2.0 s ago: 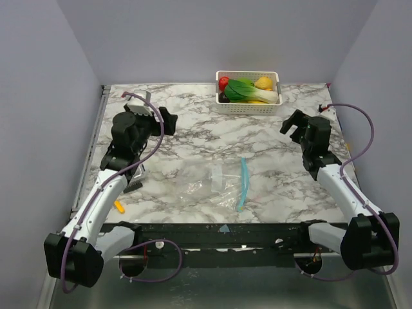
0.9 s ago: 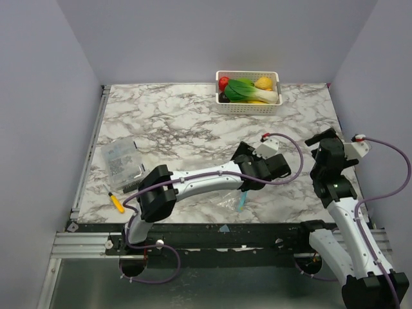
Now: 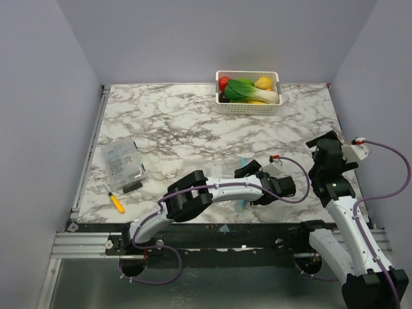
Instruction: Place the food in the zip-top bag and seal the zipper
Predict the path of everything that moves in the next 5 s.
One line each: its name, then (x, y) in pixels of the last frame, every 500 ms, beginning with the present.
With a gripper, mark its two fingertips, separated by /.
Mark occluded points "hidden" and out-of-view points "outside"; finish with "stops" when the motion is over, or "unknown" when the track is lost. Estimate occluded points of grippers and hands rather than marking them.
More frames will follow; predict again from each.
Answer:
clear zip-top bag: (212, 183) (205, 177) (180, 162) (182, 155) (186, 155) (188, 155) (191, 155) (190, 155) (185, 153) (180, 152) (183, 150)
robot's left gripper: (236, 172)/(244, 179) (231, 170)/(231, 170) (202, 150)/(202, 151) (200, 143)/(200, 143) (205, 143)/(205, 143) (205, 142)/(205, 143) (196, 131)/(210, 137) (198, 143)/(204, 146) (196, 142)/(197, 142) (186, 136)/(186, 136) (192, 138)/(192, 138)
robot's right gripper: (321, 138)/(334, 158) (301, 135)/(318, 149) (257, 138)/(270, 145) (230, 137)/(240, 144) (218, 140)/(226, 145) (213, 145)/(213, 145) (213, 143)/(213, 143) (210, 139)/(210, 139) (207, 134)/(213, 136) (225, 110)/(237, 113) (231, 95)/(243, 98)

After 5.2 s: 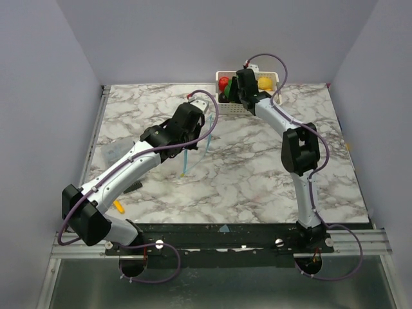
white plastic basket: (248, 93) (248, 94) (250, 106) (252, 116) (252, 124) stops
red tomato: (225, 84) (225, 85) (226, 96) (227, 106) (227, 114) (227, 115) (227, 115) (227, 115) (229, 104) (232, 97) (228, 127)
yellow lemon: (264, 83) (264, 84) (266, 95) (268, 105) (268, 113) stops
dark purple plum: (224, 97) (224, 99) (226, 112) (227, 123) (227, 130) stops
green bok choy: (250, 92) (250, 94) (252, 106) (254, 117) (255, 125) stops
yellow banana: hidden hidden (252, 122) (253, 128) (254, 135) stops
orange-red peach: (268, 91) hidden hidden hidden hidden hidden hidden hidden hidden (274, 124) (274, 124)
robot's right gripper: (232, 96)/(244, 98) (234, 100)/(245, 102) (237, 113)/(248, 114) (239, 136)/(251, 137) (232, 113)/(244, 115) (222, 104)/(233, 103) (220, 112)/(233, 108) (221, 117)/(233, 113) (223, 112)/(231, 109) (232, 104)/(242, 103) (229, 129)/(235, 127)

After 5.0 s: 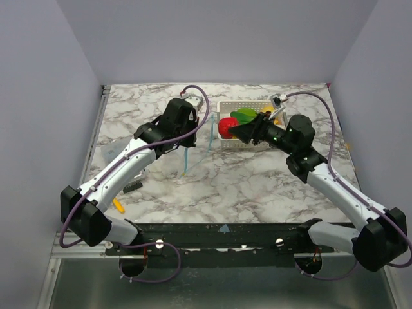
red tomato: (228, 127) (212, 135) (202, 147) (189, 156) (180, 158) (181, 158) (182, 158) (184, 163) (187, 167) stops
robot's left gripper: (196, 139)/(196, 139) (195, 139)/(196, 139) (194, 137)/(194, 137) (194, 137)/(194, 137) (194, 137)/(194, 137) (172, 126)/(172, 126) (181, 137)/(181, 137) (178, 128)/(178, 128) (183, 137)/(183, 137) stops
robot's right gripper: (229, 129)/(235, 128) (209, 138)/(213, 136) (202, 151)/(208, 150) (194, 155)/(207, 151) (201, 146)/(214, 143) (219, 127)/(234, 125) (236, 122)/(254, 123) (256, 103)/(272, 110) (257, 104)/(275, 109) (260, 113)/(277, 115) (260, 109)/(278, 112)

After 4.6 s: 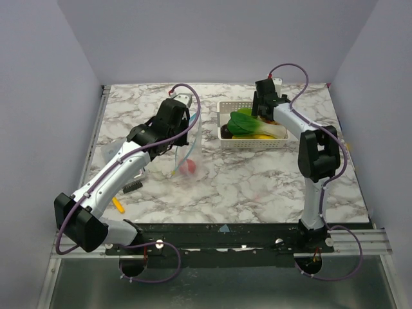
clear zip-top bag: (188, 147) (187, 147) (188, 148) (190, 150) (192, 152) (194, 154) (196, 153) (193, 152) (188, 151) (184, 151) (183, 152)
red tomato: (188, 167) (188, 167) (188, 166) (191, 163) (194, 161) (197, 158) (192, 159) stops
yellow lemon: (268, 114) (268, 114) (267, 114) (244, 122) (222, 130) (199, 138) (201, 140) (197, 150) (191, 160) (185, 171) (186, 173)
robot's left gripper: (185, 136)/(185, 136) (184, 139)/(185, 139) (186, 141)/(186, 141) (187, 141)/(187, 141) (194, 146)/(194, 146) (196, 148)/(196, 148) (194, 145)/(194, 145) (189, 142)/(189, 142) (183, 139)/(183, 139) (180, 137)/(180, 137) (179, 141)/(179, 141)
robot's right gripper: (260, 112)/(277, 115) (259, 110)/(277, 113) (260, 112)/(276, 114) (263, 95)/(279, 98) (229, 113)/(242, 113) (197, 141)/(204, 132) (195, 147)/(208, 141) (196, 141)/(214, 135) (203, 129)/(221, 125) (229, 107)/(241, 109) (218, 118)/(224, 119)

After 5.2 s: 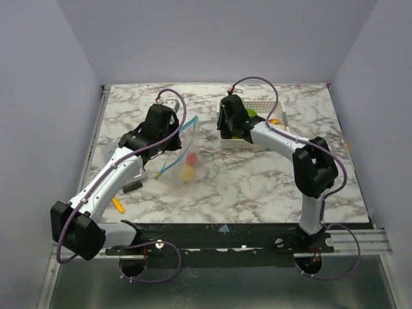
white plastic basket: (252, 125) (252, 125) (252, 125) (252, 127) (252, 128) (252, 129) (260, 130) (265, 127) stops
dark purple plum: (227, 131) (227, 131) (227, 131) (226, 131) (226, 129) (225, 126) (236, 124) (241, 113) (240, 122) stops
green bok choy: (255, 126) (255, 126) (257, 126) (258, 126) (259, 127) (260, 127) (268, 126) (271, 124) stops
orange-red peach: (274, 124) (274, 124) (274, 124) (275, 126) (276, 128) (276, 130) hidden (288, 129) (288, 129) (288, 129) hidden
robot's right gripper: (218, 124)/(223, 124) (223, 126)/(228, 127) (224, 125)/(234, 125) (222, 125)/(234, 123) (223, 125)/(232, 124) (223, 119)/(233, 119) (236, 117)/(245, 118) (237, 106)/(245, 105) (235, 114)/(251, 112) (228, 116)/(244, 114) (232, 126)/(248, 122)

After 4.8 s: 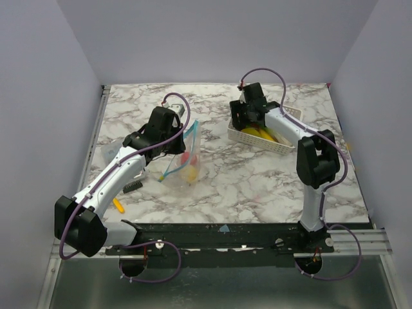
clear zip-top bag: (185, 155) (182, 153) (187, 154) (191, 155) (191, 154) (191, 154) (192, 153) (192, 153) (192, 153) (191, 152) (189, 147)
red tomato: (189, 159) (188, 159) (188, 159) (188, 159) (188, 159) (188, 158) (189, 158) (189, 158) (189, 158) (188, 156) (188, 149)
yellow lemon: (189, 173) (187, 173) (188, 174) (189, 175) (190, 175) (191, 175) (191, 175) (190, 174) (189, 174) (182, 171) (185, 163)
dark purple plum: (240, 123) (239, 123) (238, 123) (239, 118) (224, 116) (200, 128) (191, 139) (191, 151) (191, 162) (192, 169) (191, 170)
robot's left gripper: (185, 147)/(185, 147) (177, 144)/(178, 144) (186, 149)/(186, 149) (190, 144)/(190, 144) (190, 145)/(190, 145) (191, 143)/(191, 143) (191, 145)/(191, 145) (189, 145)/(189, 145) (188, 142)/(188, 142) (185, 141)/(186, 141) (185, 136)/(186, 136)
robot's right gripper: (233, 123)/(248, 121) (231, 124)/(247, 120) (232, 125)/(243, 122) (235, 116)/(246, 114) (225, 113)/(234, 111) (199, 135)/(201, 129) (190, 136)/(196, 132) (188, 145)/(199, 143) (189, 157)/(203, 153) (197, 136)/(214, 133) (195, 137)/(197, 136)

